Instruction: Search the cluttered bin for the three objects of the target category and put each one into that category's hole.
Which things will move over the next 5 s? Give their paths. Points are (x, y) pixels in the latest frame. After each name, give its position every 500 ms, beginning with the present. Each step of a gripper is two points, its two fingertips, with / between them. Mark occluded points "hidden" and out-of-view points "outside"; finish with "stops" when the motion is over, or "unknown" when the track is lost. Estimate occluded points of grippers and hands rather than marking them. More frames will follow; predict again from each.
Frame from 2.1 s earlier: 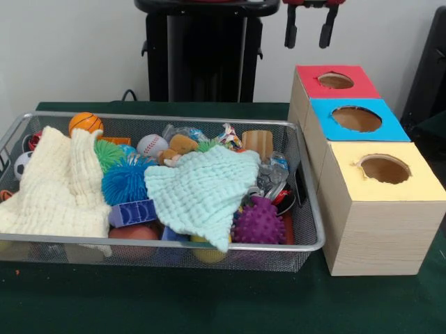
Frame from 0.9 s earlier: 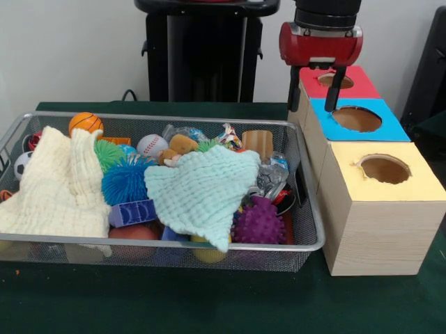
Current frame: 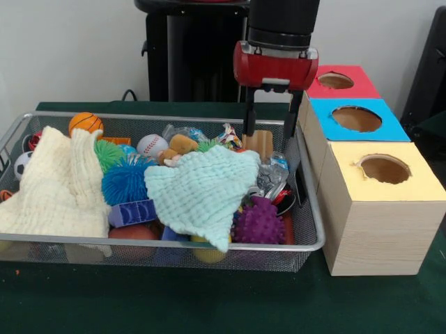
crushed clear plastic bottle: (272, 172) (272, 172) (272, 172) (272, 172) (272, 172) (272, 172) (272, 172) (272, 171) (272, 170) (275, 166) (278, 159)
gripper: (280, 137)/(251, 136) (284, 159)/(257, 158) (275, 162)/(250, 161) (268, 166)/(243, 164) (278, 163)/(252, 161) (298, 154)/(273, 152) (287, 167)/(263, 165) (274, 173)/(251, 170) (277, 177)/(254, 174) (282, 174)/(259, 170) (285, 163)/(263, 159)

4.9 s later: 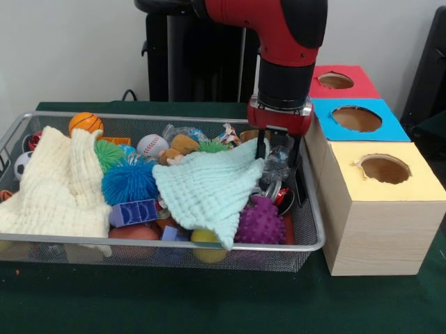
crushed clear plastic bottle: (277, 160) (278, 157) (274, 161) (270, 168) (270, 167) (272, 159) (273, 161) (274, 163) (276, 159) (283, 148) (297, 134)
mint green cloth: (209, 189) (210, 186) (213, 189) (214, 190) (214, 190) (215, 188) (217, 188) (218, 187) (219, 186) (222, 183) (227, 178)
gripper: (285, 164)/(262, 160) (286, 161)/(264, 157) (281, 174)/(259, 171) (278, 182)/(257, 178) (279, 179)/(258, 175) (282, 169)/(261, 166) (281, 171)/(265, 168) (279, 174)/(266, 172) (282, 170)/(269, 170) (290, 157)/(277, 158) (308, 143)/(294, 146)

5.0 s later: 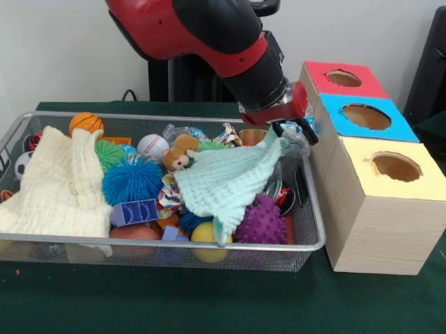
crushed clear plastic bottle: (297, 134) (309, 115) (313, 102) (337, 77) (348, 70) (364, 84) (382, 95) (385, 97) (385, 98) (385, 100) (374, 106)
mint green cloth: (227, 178) (236, 174) (243, 171) (272, 156) (282, 148) (290, 145) (303, 139) (305, 138) (305, 138) (305, 138) (301, 142)
gripper: (308, 144)/(294, 146) (319, 128)/(305, 133) (324, 114)/(310, 119) (346, 84)/(331, 91) (361, 75)/(346, 83) (373, 89)/(358, 96) (397, 100)/(379, 108) (400, 100)/(376, 111) (400, 101)/(377, 111) (399, 104)/(375, 114) (389, 113)/(364, 121)

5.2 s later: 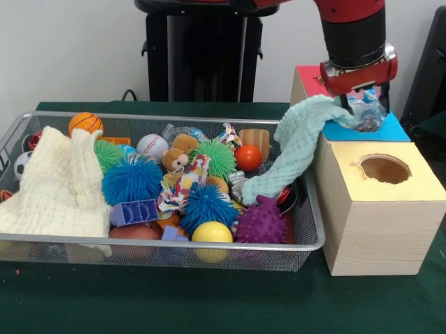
crushed clear plastic bottle: (367, 109) (358, 110) (356, 107) (354, 104) (359, 101) (380, 109) (385, 107) stops
gripper: (384, 115)/(359, 123) (369, 119)/(344, 125) (367, 113)/(342, 120) (364, 111)/(339, 117) (366, 104)/(339, 112) (386, 98)/(360, 106) (394, 98)/(369, 106) (394, 94)/(368, 102) (385, 87)/(360, 95) (369, 88)/(345, 95) (359, 91)/(334, 97)

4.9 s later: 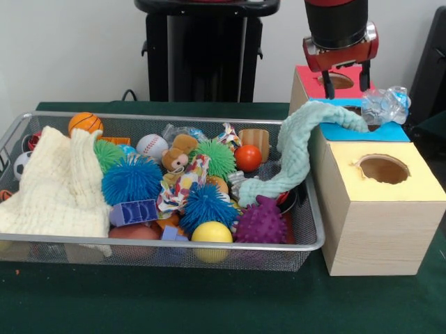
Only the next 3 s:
gripper: (358, 91)/(334, 97) (344, 100)/(319, 105) (329, 128)/(303, 132) (327, 133)/(301, 137) (317, 143)/(291, 145) (282, 174)/(256, 174) (269, 179)/(242, 179)

